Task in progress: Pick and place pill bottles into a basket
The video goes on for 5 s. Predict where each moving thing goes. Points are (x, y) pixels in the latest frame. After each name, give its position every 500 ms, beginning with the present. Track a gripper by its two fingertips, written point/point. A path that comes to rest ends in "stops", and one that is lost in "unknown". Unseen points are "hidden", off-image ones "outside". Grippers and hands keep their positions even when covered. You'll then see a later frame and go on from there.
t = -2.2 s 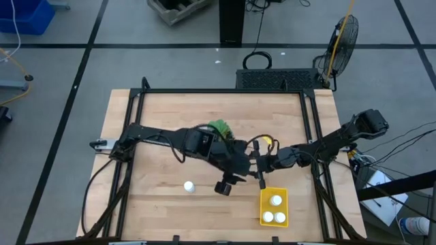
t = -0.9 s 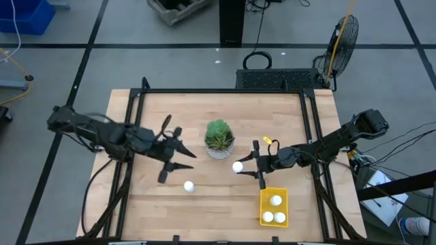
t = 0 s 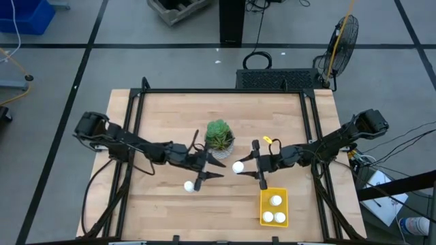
robot's left gripper: (226, 167)/(224, 176) (233, 169)/(231, 178) (234, 161)/(233, 171) (234, 164)/(233, 173) stops

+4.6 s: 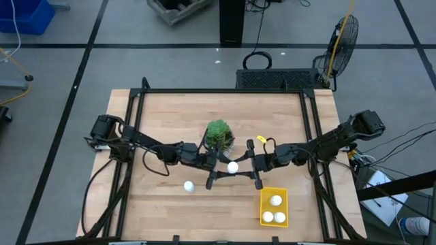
white pill bottle: (232, 167) (233, 166) (233, 166) (233, 166) (233, 168) (232, 169) (232, 170) (232, 170) (232, 171) (232, 171) (244, 178)
robot's left gripper: (237, 165)/(236, 174) (237, 165)/(236, 173) (237, 165)/(236, 173) (237, 164)/(236, 173) (237, 164)/(235, 173) (236, 168)/(235, 176) (236, 169)/(235, 177) (236, 169)/(235, 177) (236, 169)/(234, 177) (236, 170)/(234, 178) (237, 168)/(233, 182)
robot's right gripper: (232, 172)/(230, 163) (233, 174)/(231, 160) (235, 171)/(231, 154) (233, 171)/(229, 156) (234, 176)/(230, 161) (235, 176)/(230, 162) (232, 177)/(227, 163) (234, 178)/(230, 164) (233, 177)/(230, 167) (234, 177)/(231, 169) (244, 181)/(241, 173)

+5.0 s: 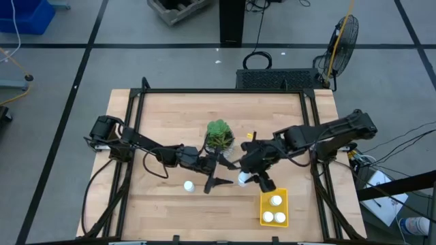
white pill bottle: (244, 178) (257, 193) (264, 198) (268, 197) (269, 195) (268, 193) stops
robot's left gripper: (237, 168)/(233, 182) (236, 172)/(232, 185) (235, 173)/(231, 187) (234, 178)/(229, 192) (234, 176)/(230, 190) (234, 175)/(230, 190) (234, 176)/(230, 190) (234, 175)/(230, 190) (234, 175)/(231, 189) (234, 176)/(230, 190) (231, 178)/(226, 192)
robot's right gripper: (244, 181)/(241, 173) (261, 198)/(258, 190) (266, 207)/(263, 199) (270, 204)/(267, 196) (273, 198)/(270, 191) (271, 196)/(268, 188) (270, 197)/(267, 190) (270, 195)/(267, 188) (267, 197)/(265, 190) (265, 198)/(262, 188) (262, 200)/(257, 189)

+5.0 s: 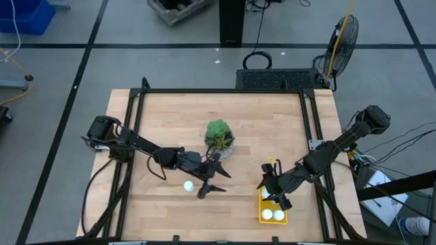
robot's left gripper: (231, 178)/(226, 192) (211, 181)/(207, 195) (190, 182)/(188, 196) (181, 179)/(180, 194) (181, 177)/(180, 190) (183, 179)/(182, 192) (187, 181)/(187, 194) (189, 180)/(189, 193) (191, 180)/(191, 193) (194, 185)/(193, 198) (195, 184)/(194, 197)
robot's right gripper: (262, 200)/(257, 189) (254, 192)/(250, 181) (252, 191)/(249, 180) (251, 192)/(248, 180) (236, 187)/(233, 175) (225, 182)/(222, 170) (225, 183)/(222, 171) stops

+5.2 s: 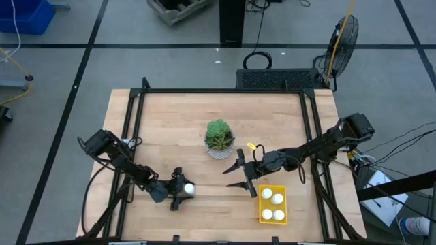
white pill bottle: (190, 189) (191, 190) (205, 193) (215, 192) (219, 190) (220, 188) (222, 185) stops
robot's left gripper: (195, 184)/(194, 197) (196, 187)/(195, 195) (211, 191)/(210, 199) (221, 192)/(220, 201) (226, 184)/(226, 193) (225, 185)/(225, 194) (227, 179)/(227, 189) (229, 178)/(229, 187) (228, 180)/(228, 189) stops
robot's right gripper: (226, 185)/(223, 174) (226, 187)/(223, 175) (227, 194)/(222, 183) (226, 195)/(222, 184) (223, 193)/(220, 181) (225, 187)/(222, 175) (226, 187)/(223, 175) (227, 191)/(223, 179) (224, 191)/(219, 178) stops

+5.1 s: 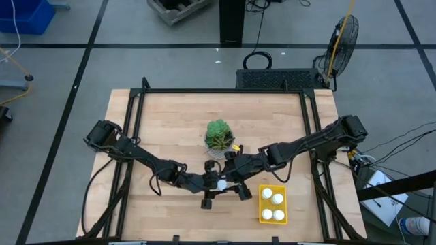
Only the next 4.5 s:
white pill bottle: (221, 184) (221, 182) (221, 183) (221, 183) (222, 183) (230, 184) (245, 191) (260, 198) (262, 201) (265, 202)
robot's left gripper: (227, 182)/(227, 191) (226, 180)/(226, 189) (226, 180)/(226, 189) (226, 179)/(226, 188) (226, 179)/(226, 189) (220, 176)/(219, 192) (211, 181)/(211, 196) (209, 186)/(208, 202) stops
robot's right gripper: (223, 189)/(219, 177) (223, 187)/(220, 175) (222, 190)/(218, 177) (222, 189)/(218, 178) (222, 188)/(219, 181) (230, 189)/(227, 182) (246, 195)/(245, 187) (257, 201)/(256, 193) (258, 204)/(257, 196) (263, 207)/(263, 199)

